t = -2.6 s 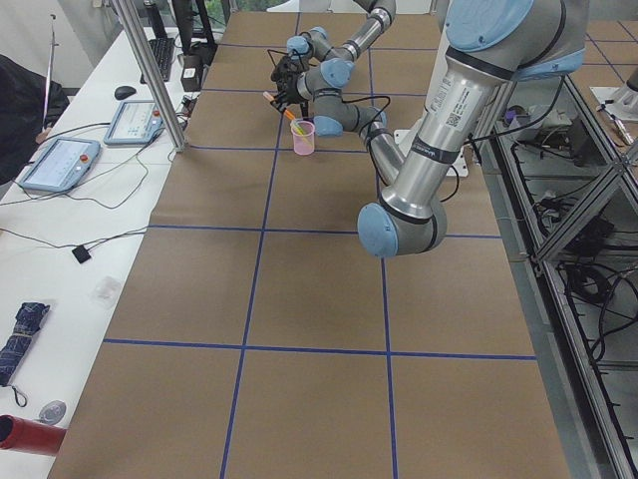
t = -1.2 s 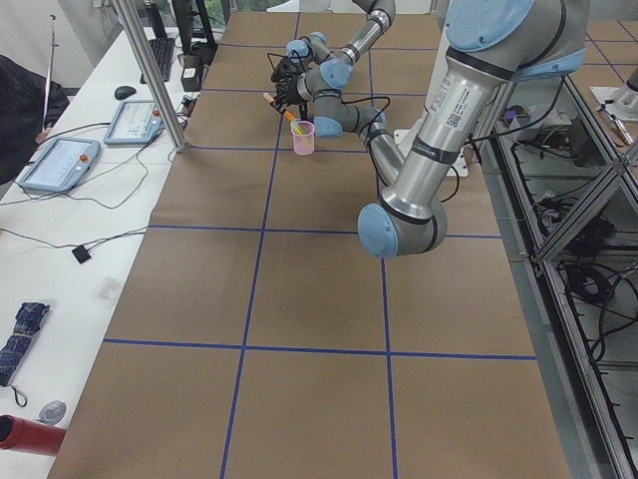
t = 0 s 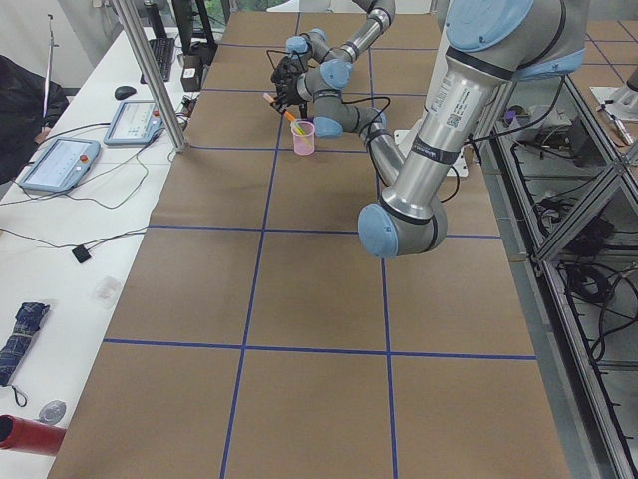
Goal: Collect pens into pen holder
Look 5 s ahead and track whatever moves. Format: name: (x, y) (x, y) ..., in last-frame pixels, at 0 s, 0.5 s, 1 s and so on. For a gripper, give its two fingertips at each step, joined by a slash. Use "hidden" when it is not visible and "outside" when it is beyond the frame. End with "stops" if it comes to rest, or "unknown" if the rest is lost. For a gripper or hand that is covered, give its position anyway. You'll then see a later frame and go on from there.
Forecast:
orange pen: (280, 108) (280, 108) (282, 107) (286, 106) (291, 104) (292, 108) (291, 114) (291, 118) (295, 125) (302, 137) (302, 137)
purple pen: hidden hidden hidden hidden (290, 95) (288, 91) (286, 85) (284, 82) (283, 81) (281, 80) hidden
robot's left gripper: (272, 106)/(274, 102) (272, 106)/(274, 102) (272, 105)/(274, 102) (273, 105)/(275, 102) (278, 102)/(280, 98) (290, 104)/(292, 100) (286, 111)/(288, 107) (285, 116)/(286, 113) (287, 119)/(289, 115) (286, 114)/(295, 95) (268, 116)/(277, 97)
robot's right gripper: (306, 124)/(305, 116) (306, 124)/(306, 117) (306, 124)/(306, 119) (303, 120)/(303, 117) (292, 105)/(292, 103) (284, 90)/(284, 89) (281, 86)/(281, 84) (280, 85)/(280, 84) (280, 85)/(280, 84) (278, 83)/(278, 81) (273, 80)/(272, 79)

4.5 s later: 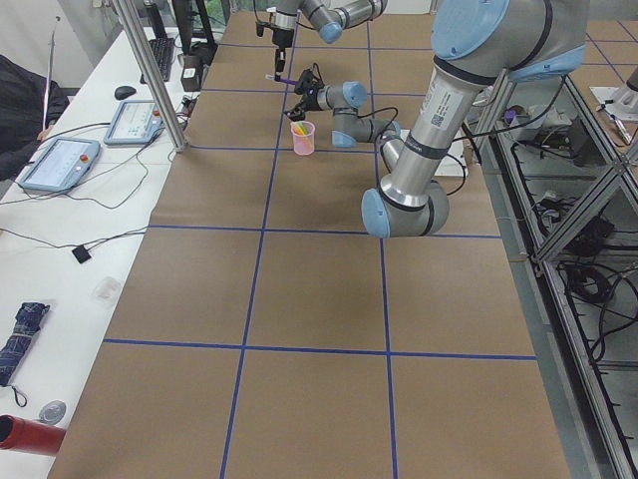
robot's left gripper: (286, 114)/(295, 96) (268, 116)/(278, 96) (251, 131)/(260, 111) (248, 145)/(257, 125) (248, 153)/(257, 133) (248, 154)/(257, 135) (248, 155)/(257, 135) (240, 156)/(249, 136) (223, 174)/(241, 158) (231, 232)/(253, 213) (238, 279)/(259, 256)
robot's right gripper: (278, 83)/(278, 81) (273, 80)/(273, 79) (277, 93)/(276, 91) (284, 104)/(283, 103) (291, 116)/(289, 114) (292, 118)/(291, 116) (296, 118)/(290, 111) (293, 105)/(286, 98) (284, 67)/(281, 60) (291, 46)/(290, 39) (299, 35)/(298, 26)

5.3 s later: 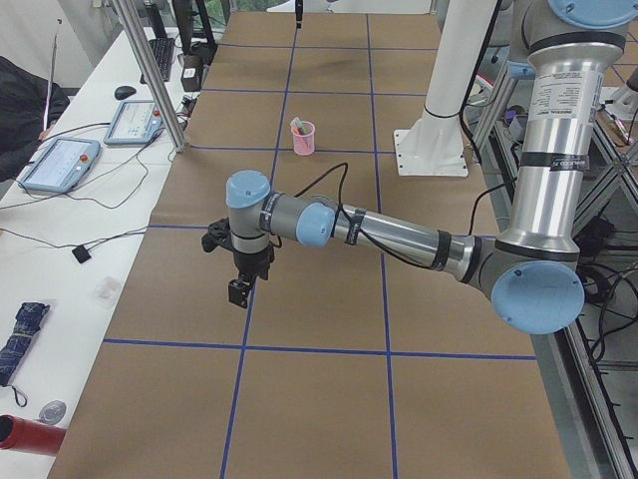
robot's left gripper: (244, 304)/(263, 279) (256, 332)/(271, 299) (270, 335)/(279, 300) (277, 350)/(285, 314) (278, 356)/(286, 321) (277, 356)/(285, 320) (275, 353)/(283, 317) stops
robot's right gripper: (300, 30)/(299, 21) (299, 21)/(300, 13) (300, 19)/(301, 11) (301, 18)/(303, 11) (307, 15)/(307, 8) (308, 12)/(310, 5) (308, 12)/(310, 5) (308, 12)/(310, 6) (310, 12)/(312, 6) stops

